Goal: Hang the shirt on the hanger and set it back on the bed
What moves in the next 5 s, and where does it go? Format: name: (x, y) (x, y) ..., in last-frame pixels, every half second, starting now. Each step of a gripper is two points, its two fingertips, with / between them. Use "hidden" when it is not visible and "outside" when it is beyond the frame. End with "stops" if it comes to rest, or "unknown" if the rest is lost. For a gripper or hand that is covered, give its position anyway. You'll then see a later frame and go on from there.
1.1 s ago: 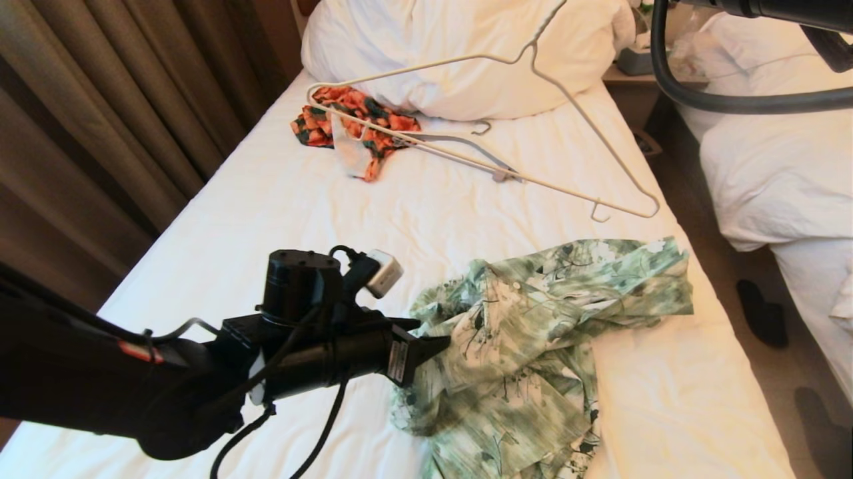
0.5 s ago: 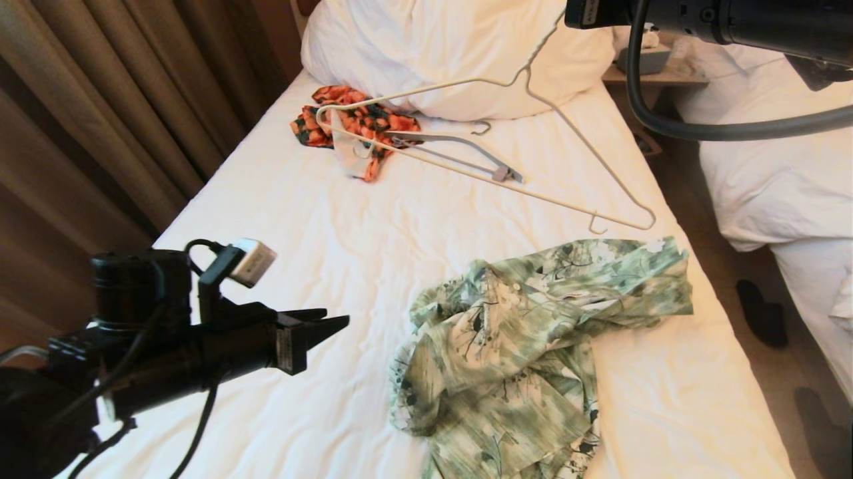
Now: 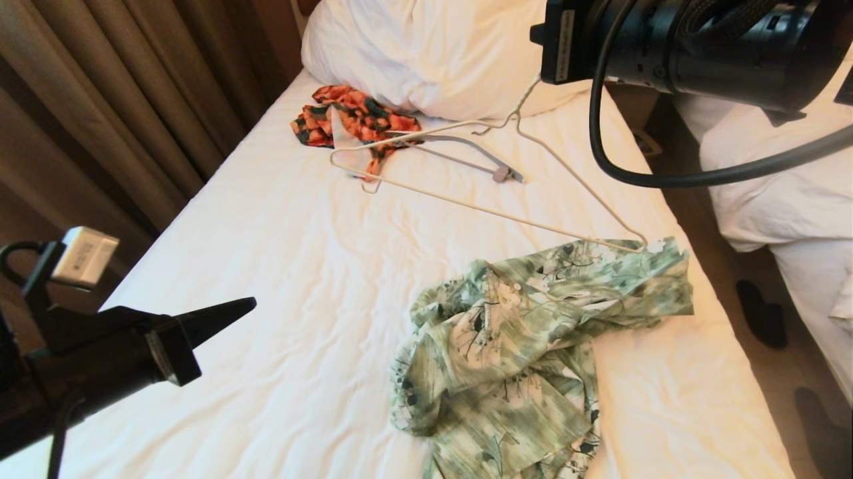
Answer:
cream wire hanger: (498, 162) (507, 204) (517, 224) (504, 224) (512, 247) stops
robot's left gripper: (253, 305)/(254, 305) (166, 333)/(167, 333) (77, 370)/(77, 370) outside outside outside outside outside outside outside outside
robot's right gripper: (534, 35)/(536, 35) (529, 105)/(532, 104) (537, 131)/(539, 130) (517, 138)/(518, 137) (509, 173)/(530, 169) (520, 198)/(554, 188) (633, 191)/(635, 191) outside outside outside outside

